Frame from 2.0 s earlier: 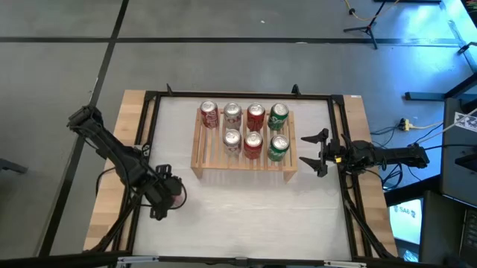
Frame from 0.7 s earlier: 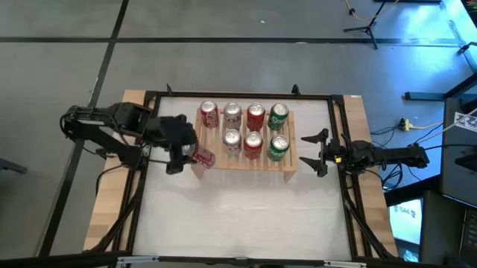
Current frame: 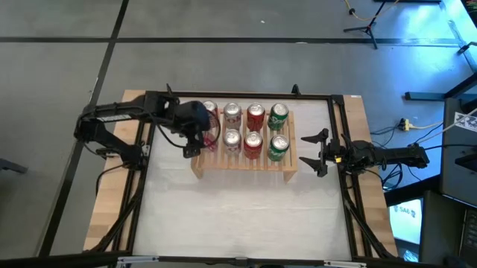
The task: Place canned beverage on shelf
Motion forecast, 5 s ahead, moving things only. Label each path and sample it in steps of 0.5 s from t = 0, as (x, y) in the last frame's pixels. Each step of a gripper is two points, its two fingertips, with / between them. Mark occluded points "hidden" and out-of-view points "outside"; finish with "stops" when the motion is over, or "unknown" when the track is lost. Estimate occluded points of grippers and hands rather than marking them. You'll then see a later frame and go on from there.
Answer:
robot's left gripper: (203, 130)/(205, 144) (204, 130)/(205, 145) (204, 130)/(205, 146) (206, 129)/(207, 146) (205, 129)/(207, 145) (205, 128)/(207, 147) (205, 127)/(207, 147) (201, 125)/(204, 145) (190, 124)/(190, 145) (174, 122)/(176, 143) (178, 136)/(177, 149)

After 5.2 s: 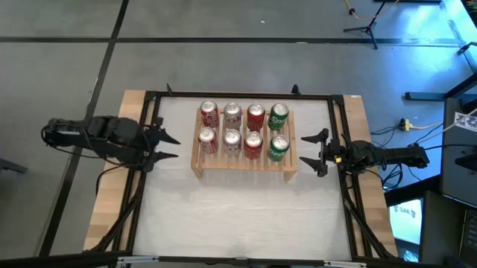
robot's left gripper: (181, 144)/(179, 155) (177, 145)/(176, 154) (177, 148)/(176, 156) (183, 151)/(182, 159) (189, 153)/(188, 160) (189, 149)/(189, 157) stops

